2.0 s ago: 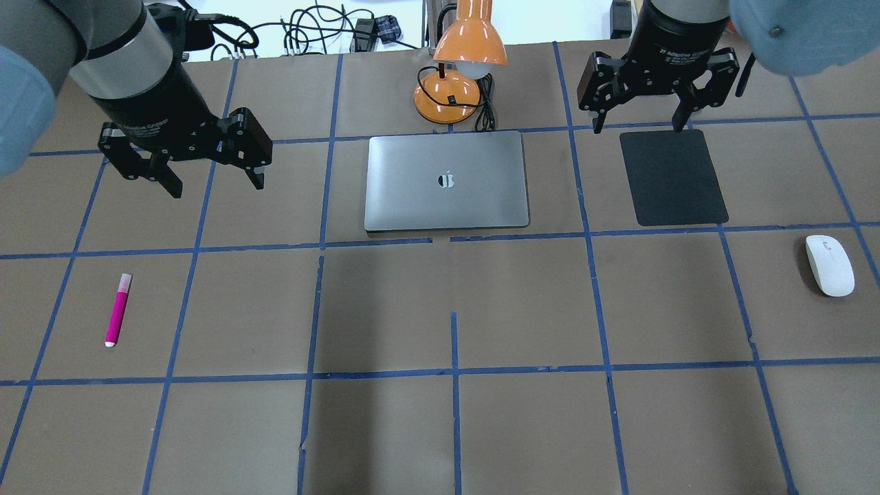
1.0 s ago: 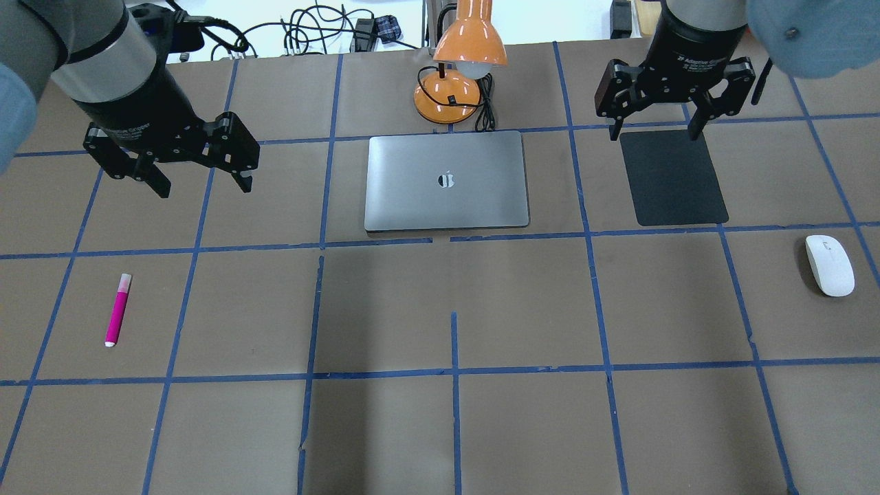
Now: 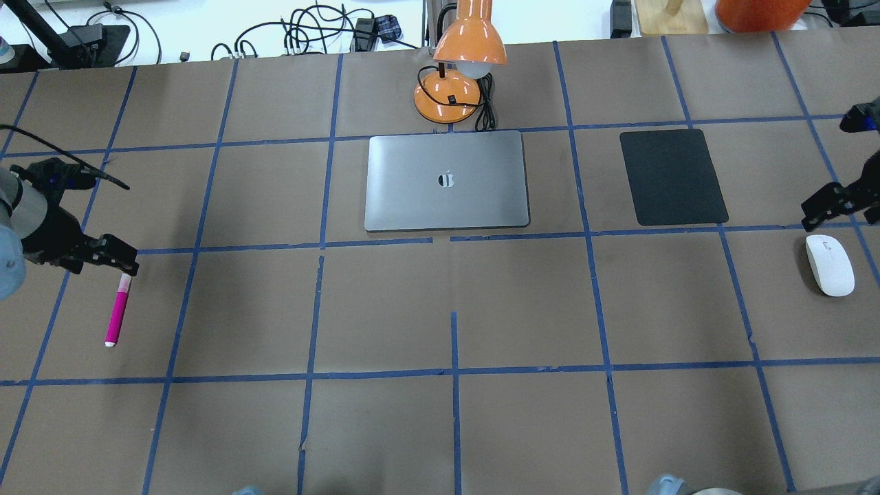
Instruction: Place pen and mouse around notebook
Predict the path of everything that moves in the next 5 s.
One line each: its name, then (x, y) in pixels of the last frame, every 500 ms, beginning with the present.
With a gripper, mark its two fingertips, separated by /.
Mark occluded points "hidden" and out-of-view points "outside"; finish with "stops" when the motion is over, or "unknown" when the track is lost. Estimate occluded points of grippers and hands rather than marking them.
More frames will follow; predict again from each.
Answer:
pink pen: (118, 309) (118, 309) (118, 309) (118, 309) (130, 304) (193, 285) (288, 277) (377, 300) (429, 304) (452, 307) (452, 310)
white computer mouse: (829, 265) (829, 265) (830, 265) (835, 257) (831, 238) (787, 173) (695, 158) (683, 166) stops
robot's left gripper: (83, 268)/(135, 270) (97, 298)/(143, 299) (100, 304)/(142, 303) (118, 305)/(131, 305) (122, 304)/(130, 303) (188, 284)/(196, 280) (283, 281)/(290, 274) (373, 307)/(376, 299) (428, 306)/(429, 297) (446, 313)/(447, 304) (442, 315)/(450, 286)
robot's right gripper: (807, 226)/(865, 219) (811, 268)/(863, 262) (805, 272)/(856, 266) (807, 272)/(852, 267) (826, 252)/(861, 247) (770, 178)/(806, 174) (678, 166)/(711, 163) (666, 172)/(698, 170) (660, 165)/(705, 161) (660, 125)/(713, 118) (639, 113)/(705, 104)

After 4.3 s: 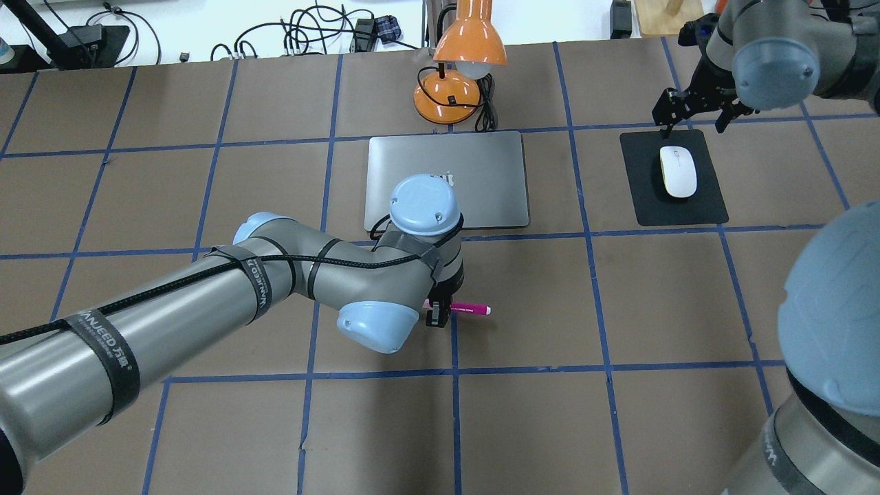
robot's left gripper: (444, 311)/(446, 302) (446, 316)/(448, 301) (407, 294)/(444, 257) (312, 238)/(374, 223) (223, 206)/(291, 201) (197, 197)/(268, 191) (195, 196)/(266, 190) (194, 197)/(266, 191) (193, 198)/(265, 192) (194, 191)/(265, 183) (199, 172)/(270, 163)
robot's right gripper: (664, 135)/(715, 130) (643, 113)/(704, 105) (623, 114)/(698, 103) (613, 114)/(687, 108) (603, 107)/(676, 103) stops

